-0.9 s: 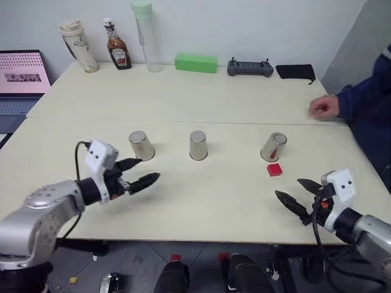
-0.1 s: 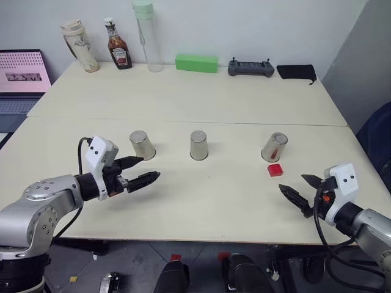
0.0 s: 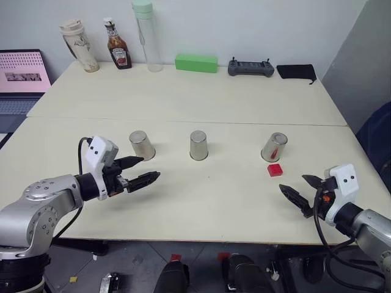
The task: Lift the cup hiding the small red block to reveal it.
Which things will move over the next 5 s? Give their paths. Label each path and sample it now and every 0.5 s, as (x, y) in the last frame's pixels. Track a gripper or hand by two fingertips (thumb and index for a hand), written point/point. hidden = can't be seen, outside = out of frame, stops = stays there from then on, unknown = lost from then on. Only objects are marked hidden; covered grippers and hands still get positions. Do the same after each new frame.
small red block: (275, 170) (275, 170) (275, 170) hidden hidden hidden hidden hidden hidden hidden (206, 151)
steel cup: (274, 147) (274, 147) (276, 142) (275, 148) hidden hidden (204, 147) (204, 147) (206, 146) (206, 145) (203, 136)
steel cup: (199, 145) (199, 145) (199, 145) (199, 145) (212, 151) (248, 151) (276, 149) stops
left gripper: (144, 159)/(160, 173) (144, 159)/(160, 173) (144, 159)/(160, 174) (144, 159)/(160, 174) (145, 159)/(160, 174) (145, 159)/(161, 174) (146, 159)/(161, 173) (151, 156)/(167, 172) (179, 145)/(196, 159) (198, 140)/(218, 150) (196, 133)/(216, 137)
right gripper: (279, 184)/(302, 175) (279, 183)/(302, 173) (280, 179)/(303, 172) (280, 179)/(303, 172) (279, 178)/(302, 170) (277, 178)/(301, 169) (276, 178)/(299, 170) (272, 178)/(294, 169) (249, 183)/(268, 165) (242, 182)/(261, 163) (245, 180)/(266, 162)
hand on the left: outside outside (287, 145)/(266, 145) (284, 152)/(267, 151) outside outside (227, 147)/(212, 144) (288, 112)/(283, 110) outside outside outside
hand on the right: outside outside outside outside outside (246, 140)/(235, 144) (287, 128)/(277, 129) (343, 98)/(336, 87) outside outside outside

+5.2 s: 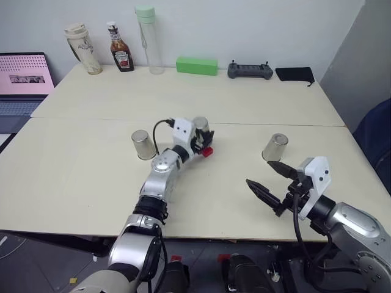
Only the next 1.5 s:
steel cup: (201, 131) (178, 133) (176, 135) (172, 136)
left gripper: (194, 129)/(214, 131) (170, 127)/(189, 129) (163, 131)/(189, 135) (148, 143)/(177, 150)

